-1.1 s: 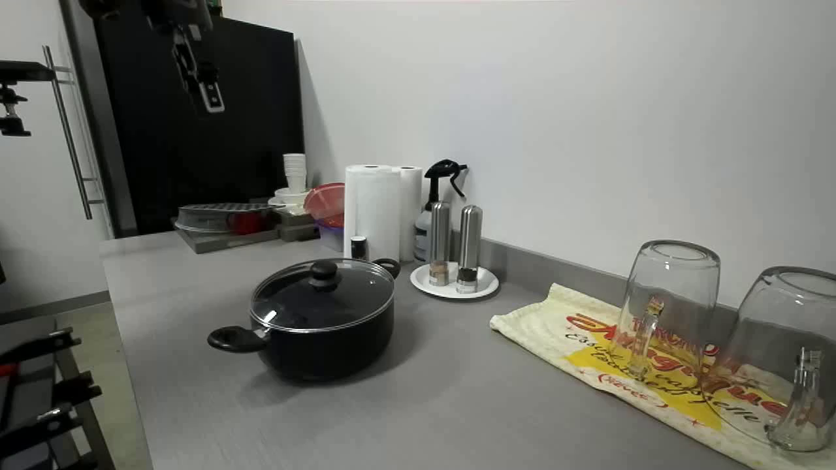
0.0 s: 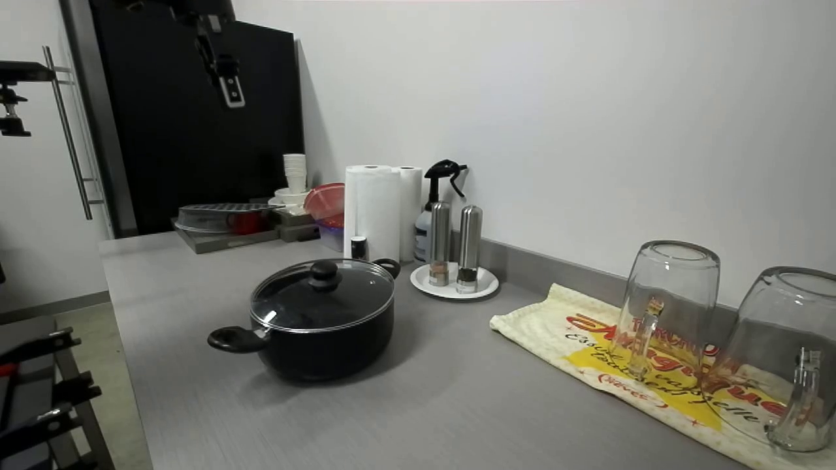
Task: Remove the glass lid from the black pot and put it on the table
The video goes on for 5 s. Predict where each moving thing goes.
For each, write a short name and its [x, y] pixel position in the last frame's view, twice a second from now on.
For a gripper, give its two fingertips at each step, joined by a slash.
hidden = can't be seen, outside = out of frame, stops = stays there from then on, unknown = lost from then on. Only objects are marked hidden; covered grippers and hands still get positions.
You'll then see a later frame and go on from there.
gripper: [240, 105]/[234, 112] [292, 140]/[286, 138] [313, 200]/[309, 189] [322, 231]/[320, 216] [323, 250]/[322, 233] [324, 262]/[324, 245] [326, 266]/[325, 248] [326, 273]/[325, 255] [320, 276]/[319, 259] [317, 278]/[316, 268] [321, 270]/[320, 261]

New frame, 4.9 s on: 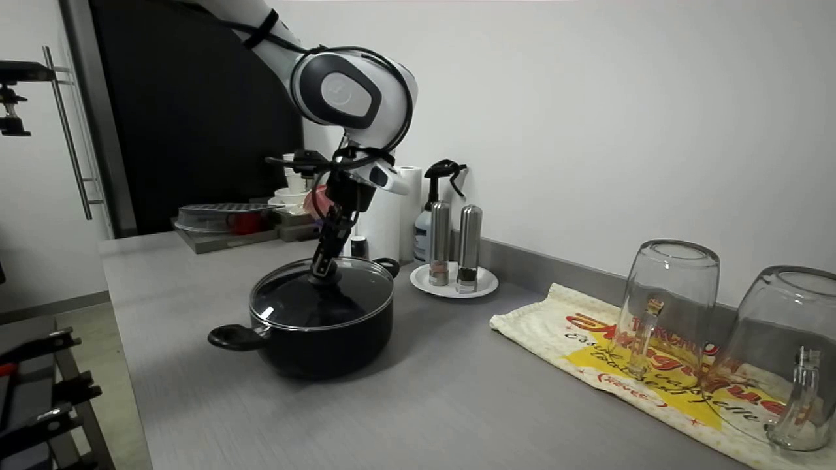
glass lid with black knob: [323, 291] [337, 240] [334, 182] [318, 167] [305, 180] [291, 210] [274, 231] [263, 249] [263, 261] [264, 272] [265, 274]
gripper: [318, 277]/[317, 267] [335, 221]/[333, 214] [331, 158]/[324, 157] [315, 136]/[304, 139] [310, 158]/[297, 162] [297, 197]/[282, 198] [277, 218]/[261, 218] [270, 234]/[257, 234] [270, 246]/[258, 245] [266, 261]/[256, 259] [270, 260]/[258, 257]

